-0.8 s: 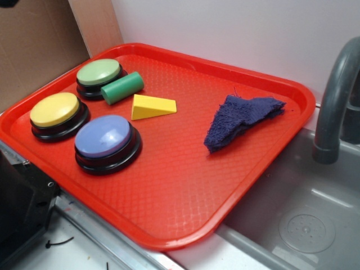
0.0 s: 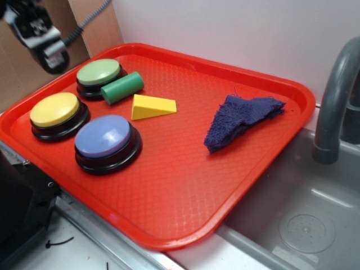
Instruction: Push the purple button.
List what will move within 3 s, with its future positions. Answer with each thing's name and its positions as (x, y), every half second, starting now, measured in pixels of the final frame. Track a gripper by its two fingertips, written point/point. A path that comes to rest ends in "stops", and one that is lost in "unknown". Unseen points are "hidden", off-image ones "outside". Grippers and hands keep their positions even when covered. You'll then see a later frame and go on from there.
robot's right gripper: (43, 47)/(64, 65) (85, 85)/(104, 109) (89, 118)/(105, 141) (110, 118)/(126, 142) (91, 94)/(111, 118) (85, 81)/(106, 102) (77, 60)/(101, 79)

